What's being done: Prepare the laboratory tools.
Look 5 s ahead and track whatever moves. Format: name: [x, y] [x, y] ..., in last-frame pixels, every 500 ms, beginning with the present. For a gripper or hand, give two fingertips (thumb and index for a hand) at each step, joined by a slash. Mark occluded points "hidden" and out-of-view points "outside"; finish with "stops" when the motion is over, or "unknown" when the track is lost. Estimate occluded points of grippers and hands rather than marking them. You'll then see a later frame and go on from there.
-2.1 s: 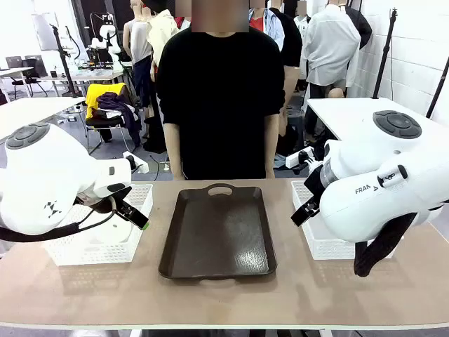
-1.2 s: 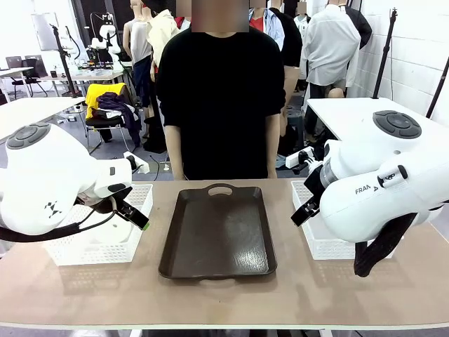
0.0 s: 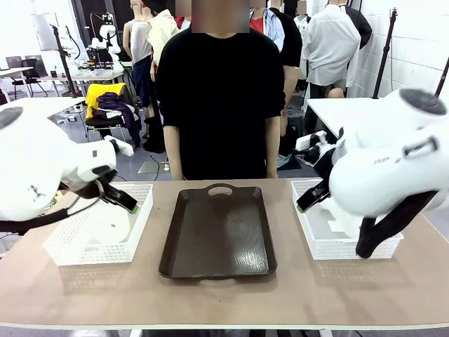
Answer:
hand on the left: [184, 185]/[180, 197] [185, 185]/[180, 197] [187, 184]/[182, 196] [191, 182]/[186, 195] [201, 182]/[196, 194] [210, 180]/[205, 193] [212, 180]/[207, 192] [211, 180]/[206, 193] [209, 180]/[204, 193] stops
hand on the right: [267, 183]/[271, 193] [269, 183]/[272, 193] [271, 182]/[274, 193] [274, 181]/[278, 192] [282, 177]/[287, 186] [286, 167]/[295, 172] [300, 157]/[316, 173] [301, 150]/[317, 169] [300, 145]/[314, 166] stops
robot's left gripper: [132, 207]/[108, 198] [100, 195]/[84, 197] [70, 184]/[72, 202] [68, 186]/[72, 209] stops
robot's right gripper: [329, 193]/[304, 205] [370, 178]/[353, 170] [373, 193]/[368, 171] [373, 200]/[368, 176] [377, 196]/[374, 171] [377, 195]/[374, 170] [377, 195]/[374, 170] [377, 195]/[374, 170] [377, 195]/[374, 170] [382, 167]/[366, 154] [365, 158]/[340, 165]

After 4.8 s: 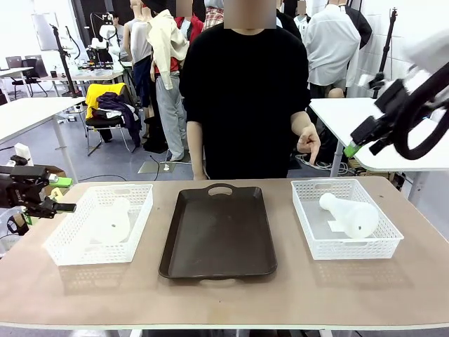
hand on the right: [300, 143]/[311, 164] [300, 143]/[312, 164] [301, 144]/[313, 166] [300, 148]/[312, 172] [298, 153]/[311, 172] [293, 162]/[307, 171] [292, 174]/[298, 185] [291, 177]/[295, 188] stops
robot's right gripper: [372, 154]/[348, 155] [361, 175]/[336, 184] [350, 186]/[327, 193] [348, 192]/[326, 200] [345, 196]/[323, 205] [343, 198]/[322, 207] [340, 201]/[323, 208] [336, 203]/[325, 208] stops

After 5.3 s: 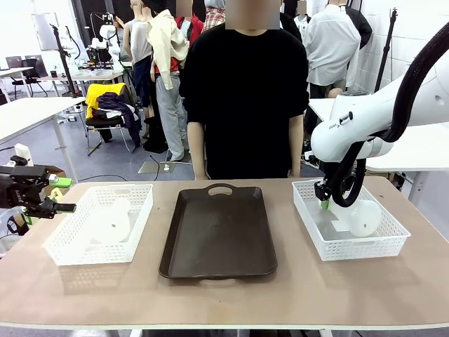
translucent white conical flask: [355, 213] [355, 213] [358, 207] [370, 197] [373, 197] [371, 196] [351, 193] [302, 190] [246, 201] [235, 207] [235, 207]
hand on the left: [207, 181]/[202, 194] [213, 178]/[206, 190] [222, 161]/[217, 168] [211, 147]/[209, 152] [213, 164]/[210, 178] [216, 169]/[213, 185] [214, 169]/[211, 185] [207, 165]/[201, 178] [187, 145]/[168, 144] [189, 116]/[174, 86] [192, 117]/[175, 84]
robot's right gripper: [337, 204]/[325, 208] [337, 204]/[325, 208] [340, 195]/[327, 199] [350, 183]/[335, 186] [354, 182]/[337, 185] [354, 181]/[338, 184] [339, 175]/[322, 178] [282, 173]/[266, 175] [233, 184]/[217, 188] [224, 191]/[209, 195] [224, 191]/[209, 194]

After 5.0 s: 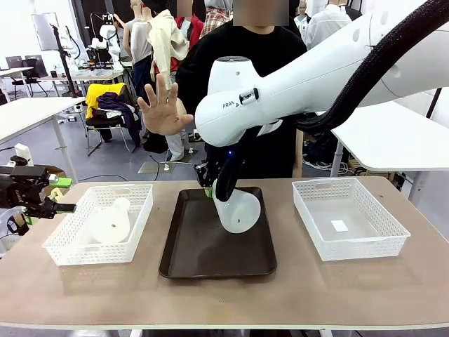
hand on the left: [192, 117]/[175, 84] [192, 124]/[177, 88] [186, 131]/[177, 91] [184, 136]/[181, 95] [181, 139]/[181, 98] [173, 145]/[158, 108] [168, 143]/[152, 144] [170, 150]/[155, 158] [173, 168]/[148, 149] [172, 152]/[166, 161] [185, 145]/[190, 164]

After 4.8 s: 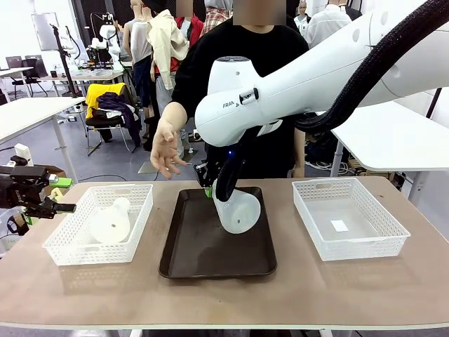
translucent white conical flask: [235, 207] [236, 194] [226, 183] [210, 177] [216, 178] [213, 179] [212, 177] [211, 174] [214, 178] [215, 186] [217, 189]
hand on the left: [172, 140]/[186, 164] [206, 152]/[197, 164] [191, 178]/[185, 190] [185, 181]/[180, 194] [181, 183]/[176, 196] [184, 183]/[179, 196] [187, 182]/[182, 195] stops
hand on the right: [291, 176]/[296, 187] [283, 178]/[288, 189] [276, 179]/[281, 190] [269, 180]/[274, 191] [267, 178]/[271, 189] [267, 169]/[270, 179] [268, 147]/[272, 158] [274, 130]/[280, 141] [274, 126]/[282, 137] stops
robot's right gripper: [224, 191]/[209, 194] [221, 178]/[207, 182] [205, 165]/[196, 171] [187, 154]/[184, 162] [192, 156]/[189, 164] [193, 161]/[191, 169] [192, 152]/[193, 161] [198, 147]/[200, 155] [205, 152]/[206, 160] [206, 163]/[208, 172] [208, 166]/[209, 175]

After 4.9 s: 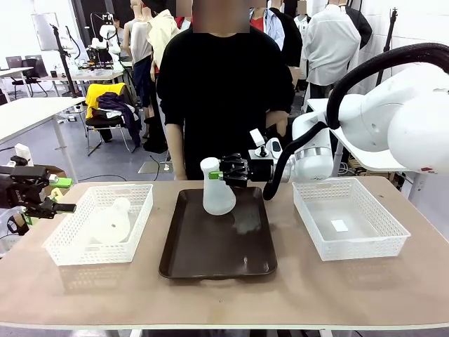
robot's right gripper: [208, 165]/[209, 174] [209, 164]/[210, 175] [213, 161]/[214, 177] [216, 160]/[216, 175] [220, 162]/[218, 176] [220, 164]/[218, 177] [220, 164]/[218, 177] [220, 164]/[218, 177] [223, 161]/[221, 174] [257, 147]/[251, 159] [307, 146]/[293, 160]

